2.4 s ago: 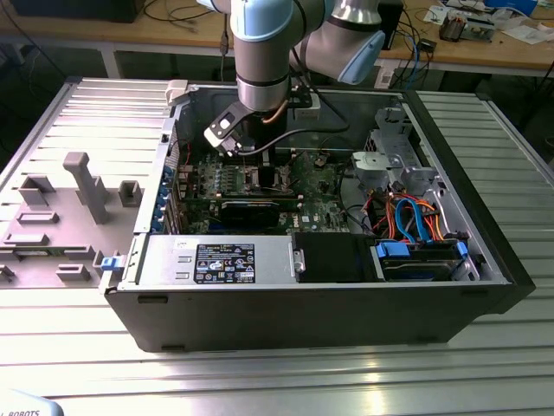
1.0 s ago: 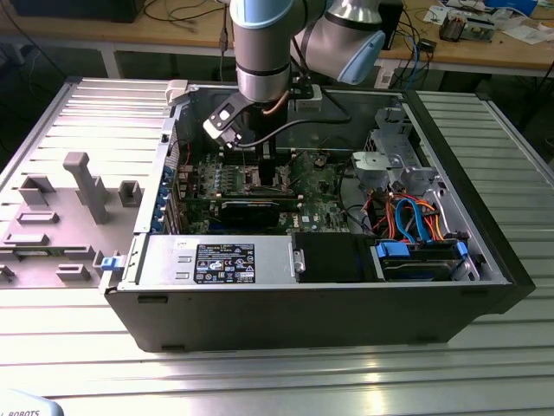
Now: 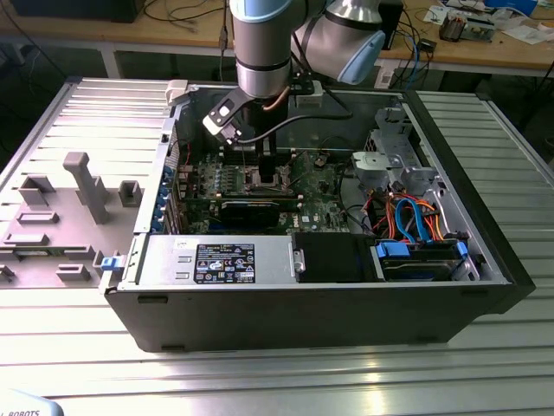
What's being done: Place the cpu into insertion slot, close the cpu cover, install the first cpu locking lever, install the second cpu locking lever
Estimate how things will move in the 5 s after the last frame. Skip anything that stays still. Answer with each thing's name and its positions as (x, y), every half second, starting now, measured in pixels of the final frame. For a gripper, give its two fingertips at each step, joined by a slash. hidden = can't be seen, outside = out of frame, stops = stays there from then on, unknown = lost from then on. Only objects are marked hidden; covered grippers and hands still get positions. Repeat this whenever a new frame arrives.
gripper: (267, 182)/(265, 162) (266, 180)/(265, 165) (266, 177)/(266, 169) (266, 173)/(266, 173) stops

